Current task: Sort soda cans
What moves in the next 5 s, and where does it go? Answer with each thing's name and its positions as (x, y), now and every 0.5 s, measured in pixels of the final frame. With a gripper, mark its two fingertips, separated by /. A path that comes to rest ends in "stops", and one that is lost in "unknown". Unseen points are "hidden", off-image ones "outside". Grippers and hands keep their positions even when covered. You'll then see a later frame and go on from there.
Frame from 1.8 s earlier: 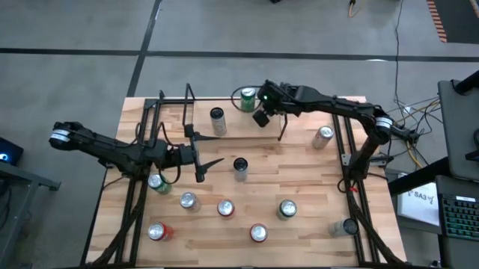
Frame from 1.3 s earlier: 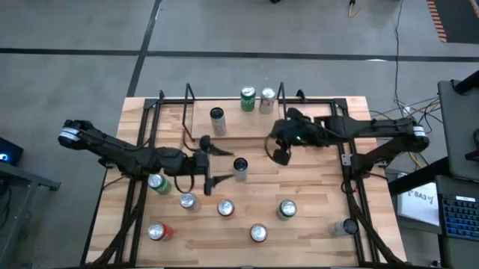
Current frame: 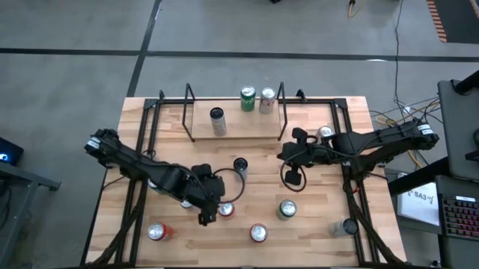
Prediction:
red soda can: (226, 209) (226, 209) (226, 209) (226, 209) (227, 209) (224, 199) (218, 174) (212, 149) (209, 134) hidden hidden
robot's left gripper: (218, 187)/(219, 205) (219, 187)/(221, 208) (224, 190)/(225, 211) (227, 196)/(229, 217) (228, 198)/(229, 218) (228, 198)/(230, 213) (227, 192)/(229, 209) (215, 153)/(220, 170) (195, 108)/(207, 120) (187, 102)/(200, 111) (188, 105)/(201, 114)

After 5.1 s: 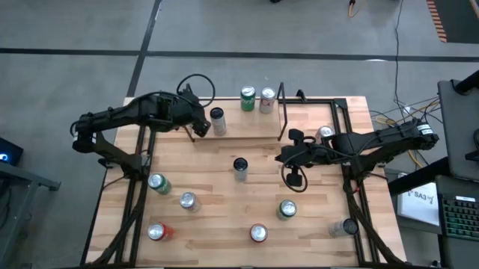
robot's left gripper: (189, 106)/(201, 115) (193, 110)/(205, 119) (195, 115)/(206, 124) (196, 119)/(208, 128) (198, 120)/(209, 129) (198, 121)/(209, 129) (199, 120)/(210, 129) (199, 118)/(211, 126) stops

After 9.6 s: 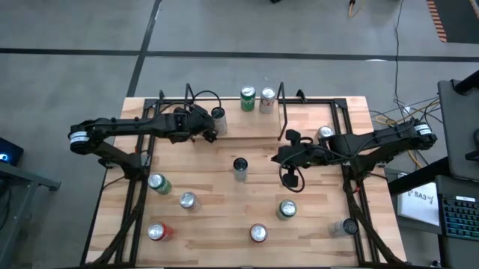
robot's left gripper: (197, 116)/(209, 124) (198, 117)/(210, 125) (197, 117)/(210, 125) (196, 116)/(210, 124) (196, 108)/(210, 117) (209, 124)/(212, 137) (201, 145)/(201, 145) (201, 137)/(201, 137) (202, 132)/(202, 132) (202, 128)/(202, 128) (202, 123)/(202, 123)

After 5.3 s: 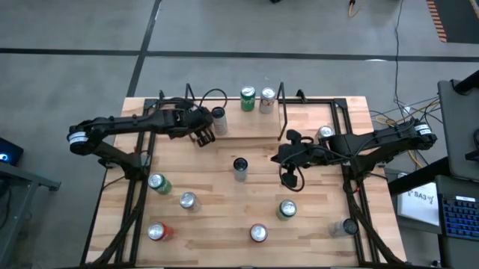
red soda can: (204, 126) (204, 123) (204, 120) (204, 119) hidden hidden (202, 111) stops
robot's left gripper: (203, 120)/(203, 120) (202, 114)/(202, 114) (202, 111)/(202, 111) (203, 109)/(203, 109) (201, 111)/(201, 111) (205, 102)/(205, 102) stops

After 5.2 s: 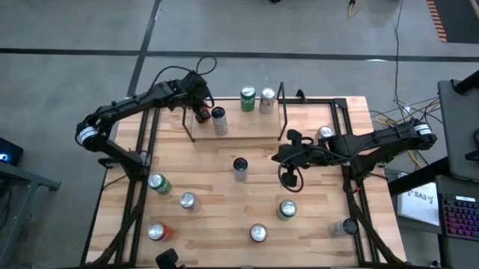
robot's left gripper: (203, 103)/(203, 103) (204, 102)/(204, 102) (199, 108)/(199, 108) (200, 115)/(200, 115) (199, 113)/(199, 113) (200, 110)/(200, 110) (198, 107)/(198, 107) (198, 106)/(198, 106) (202, 104)/(202, 104) (216, 116)/(216, 116) (223, 143)/(223, 143)

